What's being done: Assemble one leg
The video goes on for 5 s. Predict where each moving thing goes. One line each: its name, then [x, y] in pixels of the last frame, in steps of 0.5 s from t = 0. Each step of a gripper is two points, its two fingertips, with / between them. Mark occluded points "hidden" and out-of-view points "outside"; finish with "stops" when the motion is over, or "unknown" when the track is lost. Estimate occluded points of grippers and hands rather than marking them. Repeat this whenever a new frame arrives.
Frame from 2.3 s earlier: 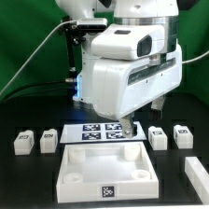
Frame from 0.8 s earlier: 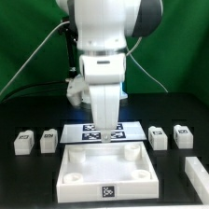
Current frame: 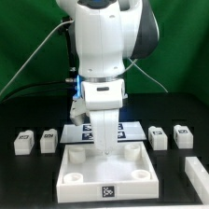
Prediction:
white square tabletop: [107, 172] [107, 172] [106, 172] [136, 180] [149, 185] stops
robot gripper: [107, 163]/[105, 143] [107, 158]/[106, 149] [106, 155]/[106, 152] [133, 163]/[131, 160] [143, 167]/[142, 163] [144, 173]/[140, 159] [144, 177]/[138, 155] [144, 178]/[137, 155] [152, 147]/[164, 128] [163, 133]/[193, 119] [169, 131]/[207, 124]

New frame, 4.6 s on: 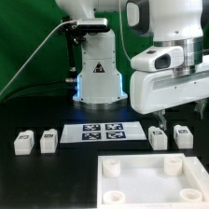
white table leg with tags: [184, 137] [184, 137] [184, 137] [184, 137] [184, 137] [184, 137] [186, 136] [187, 135] [189, 124] [191, 104] [194, 93]
robot gripper: [165, 132]/[199, 119] [170, 131]/[207, 125] [172, 128]/[207, 125] [170, 130]/[207, 128] [172, 138]/[207, 135] [173, 142]/[207, 140] [176, 141]/[203, 139] [179, 139]/[198, 138] [181, 125]/[199, 122] [181, 101]/[203, 98] [181, 86]/[207, 82]

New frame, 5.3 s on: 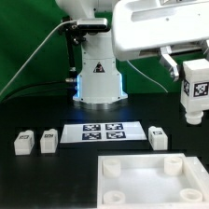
white table leg with tags: [196, 89] [194, 115] [193, 140] [192, 162] [194, 167] [194, 169] [192, 170] [190, 171] [193, 174] stops
robot gripper: [182, 79]/[207, 76] [180, 104]/[207, 101] [179, 129]/[207, 125] [178, 150]/[206, 146] [179, 155]/[207, 150] [180, 158]/[207, 153] [179, 160]/[207, 156] [176, 163]/[207, 157] [168, 165]/[207, 156] [168, 165]/[207, 156] [170, 165]/[207, 156]

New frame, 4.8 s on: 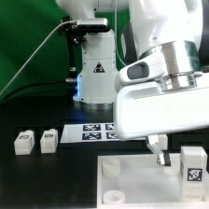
robot gripper: [168, 166]/[207, 157] [172, 163]/[207, 153] [172, 163]/[207, 153] [173, 162]/[207, 153] [175, 161]/[207, 152] [171, 169]/[207, 159] [178, 169]/[205, 165] [181, 164]/[199, 169] [177, 164]/[202, 172] [171, 165]/[206, 174] [163, 168]/[207, 172]

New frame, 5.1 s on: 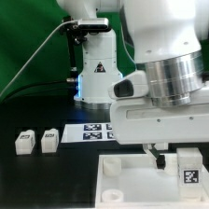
robot gripper: [162, 169]/[207, 170] [169, 168]/[207, 167] [177, 164]/[201, 169] [182, 162]/[198, 174] [176, 162]/[207, 177] [169, 165]/[207, 171] [166, 166]/[206, 166] [172, 164]/[200, 170] [175, 163]/[198, 172] [174, 164]/[203, 172] [174, 164]/[207, 172]

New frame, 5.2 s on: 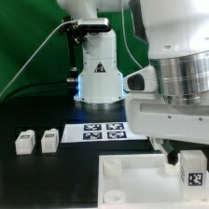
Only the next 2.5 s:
white square tabletop: [150, 185] [150, 185] [151, 185] [151, 182] [149, 178] [149, 182]
robot gripper: [173, 165]/[207, 172] [175, 169]/[206, 172] [176, 171]/[204, 173] [188, 173]/[200, 184] [188, 171]/[191, 183] [188, 157]/[196, 177]

